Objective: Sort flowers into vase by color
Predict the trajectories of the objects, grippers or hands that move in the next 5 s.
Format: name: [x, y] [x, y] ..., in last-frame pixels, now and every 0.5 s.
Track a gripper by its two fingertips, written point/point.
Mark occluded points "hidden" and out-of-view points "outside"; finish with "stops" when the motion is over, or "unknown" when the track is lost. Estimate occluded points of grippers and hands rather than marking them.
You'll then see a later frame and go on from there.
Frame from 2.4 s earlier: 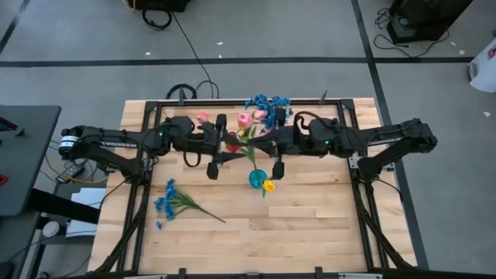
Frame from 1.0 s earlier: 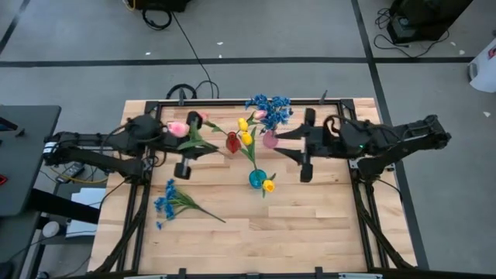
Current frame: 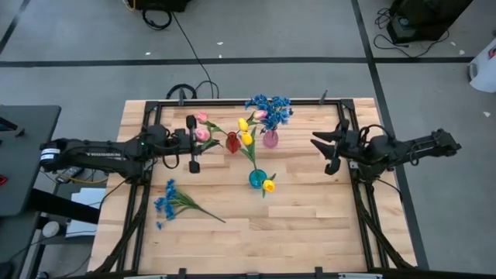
pink tulip: [207, 140] [217, 128] [217, 122] [223, 118] [229, 118] [231, 118] [238, 110] stops
pink tulip with broad leaves: [214, 126] [215, 124] [215, 123] [215, 121] [214, 118] [213, 116] stops
robot's left gripper: [219, 142]/[219, 142] [225, 131]/[225, 132] [229, 126]/[229, 126] [230, 125]/[230, 126] [233, 127]/[233, 127] [233, 128]/[233, 129] [229, 124]/[232, 131] [224, 170]/[222, 177] [211, 204]/[207, 210] [200, 203]/[197, 210] [198, 208]/[198, 209]

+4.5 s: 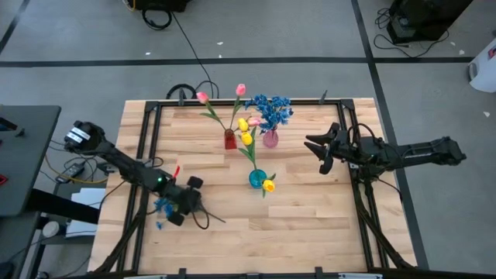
blue flower bunch with long stem: [179, 204] [180, 197] [185, 185] [200, 158] [210, 146] [216, 143] [217, 138] [220, 124] [224, 113] [226, 107] [223, 110]
robot's left gripper: [201, 204]/[197, 210] [198, 208]/[197, 209] [210, 178]/[210, 180] [225, 150]/[225, 152] [232, 134]/[232, 136] [239, 135]/[239, 137] [241, 134]/[241, 136] [239, 130]/[239, 138] [253, 136]/[254, 145] [255, 130]/[256, 138] [255, 123]/[257, 135]
robot's right gripper: [304, 143]/[306, 137] [303, 142]/[305, 137] [303, 137]/[305, 132] [293, 139]/[295, 132] [273, 137]/[275, 128] [262, 138]/[263, 130] [263, 136]/[263, 135] [267, 127]/[267, 126] [268, 121]/[269, 121] [277, 137]/[278, 136] [273, 141]/[274, 140]

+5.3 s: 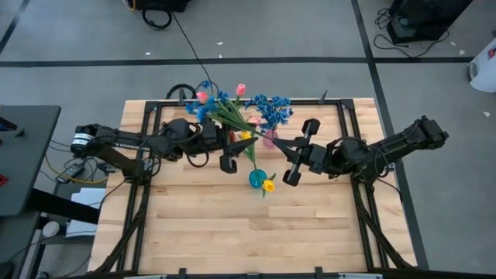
blue flower bunch with long stem: [222, 112] [222, 121] [225, 121] [230, 121] [234, 121] [238, 118] [253, 112] [270, 105] [287, 99] [303, 110] [315, 118]
robot's left gripper: [255, 125]/[256, 137] [256, 130]/[256, 131] [255, 133]/[255, 134] [254, 137]/[254, 138] [256, 135]/[256, 136] [261, 134]/[261, 135] [261, 133]/[261, 136] [251, 129]/[251, 141] [246, 133]/[246, 144] [229, 132]/[228, 143] [219, 142]/[219, 152]
robot's right gripper: [273, 142]/[273, 141] [269, 145]/[273, 137] [278, 157]/[282, 138] [291, 148]/[294, 132] [272, 148]/[275, 133] [259, 145]/[261, 132] [256, 136]/[256, 135] [272, 128]/[272, 127] [297, 127]/[298, 125] [304, 134]/[304, 132] [308, 138]/[308, 136]

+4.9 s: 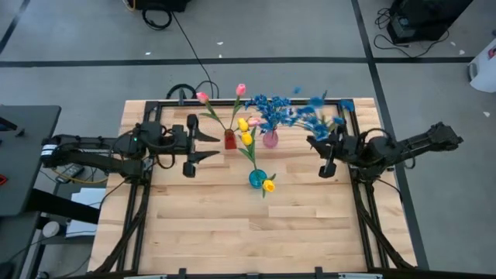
blue flower bunch with long stem: [315, 119] [316, 117] [307, 121] [277, 127] [267, 130] [263, 132] [260, 134] [261, 136] [266, 137] stops
robot's left gripper: [220, 141]/[219, 151] [219, 138]/[220, 148] [237, 140]/[238, 150] [247, 145]/[247, 156] [250, 139]/[252, 150] [252, 146]/[253, 154] [253, 148]/[253, 150] [253, 149]/[253, 150] [251, 152]/[251, 152] [247, 151]/[247, 152] [247, 151]/[247, 152]
robot's right gripper: [307, 138]/[307, 136] [303, 137]/[303, 135] [294, 139]/[294, 136] [269, 143]/[269, 141] [252, 146]/[252, 144] [248, 144]/[248, 141] [248, 144]/[248, 141] [246, 147]/[246, 142] [249, 146]/[249, 136] [254, 150]/[253, 139] [252, 148]/[252, 141]

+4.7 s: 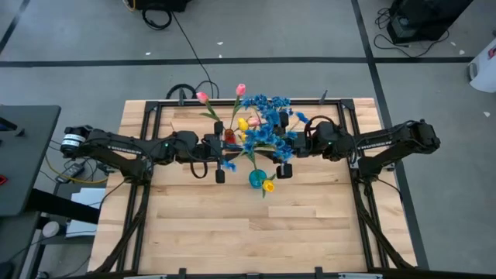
blue flower bunch with long stem: [267, 137] [272, 136] [278, 134] [286, 132] [296, 131] [301, 130] [291, 127] [291, 128] [296, 127] [300, 125] [304, 125]
robot's left gripper: [247, 151]/[247, 152] [247, 151]/[247, 152] [243, 142]/[244, 151] [228, 143]/[229, 153] [223, 139]/[225, 149] [223, 136]/[225, 146] [222, 135]/[225, 145] [222, 135]/[225, 145] [223, 138]/[225, 147] [224, 145]/[225, 155] [229, 170]/[230, 178]
robot's right gripper: [255, 150]/[254, 139] [249, 146]/[249, 144] [255, 142]/[255, 141] [288, 137]/[288, 135] [298, 132]/[298, 130] [286, 133]/[287, 131] [279, 130]/[280, 128] [281, 127]/[281, 125] [280, 125]/[280, 123] [286, 125]/[287, 124] [294, 133]/[294, 131]

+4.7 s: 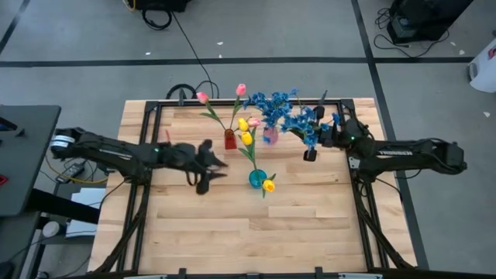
pink tulip: [236, 107] [236, 107] [236, 107] [236, 107] [236, 107] [236, 106] [234, 102] [232, 96] [229, 84] [234, 82] [236, 81]
red glass vase: [230, 139] [230, 139] [230, 139] [230, 139] [230, 139] [230, 139] [229, 135] [228, 129] [228, 121] [233, 118] [235, 117]
pink tulip with broad leaves: [213, 113] [213, 113] [213, 113] [213, 113] [213, 113] [213, 113] [211, 112] [211, 111] [211, 99] [215, 96] [216, 93]
pale pink tulip: [246, 126] [246, 126] [246, 126] [246, 126] [246, 126] [245, 126] [245, 122] [247, 114] [244, 104] [247, 101] [248, 99]
robot's left gripper: [227, 165]/[227, 173] [229, 167]/[231, 174] [240, 174]/[241, 182] [240, 164]/[244, 179] [221, 143]/[229, 154] [224, 133]/[235, 145] [226, 129]/[233, 137] [225, 122]/[231, 129] [224, 115]/[231, 121] [231, 112]/[237, 119] [231, 111]/[239, 118]
robot's right gripper: [289, 128]/[290, 126] [293, 137]/[294, 135] stops

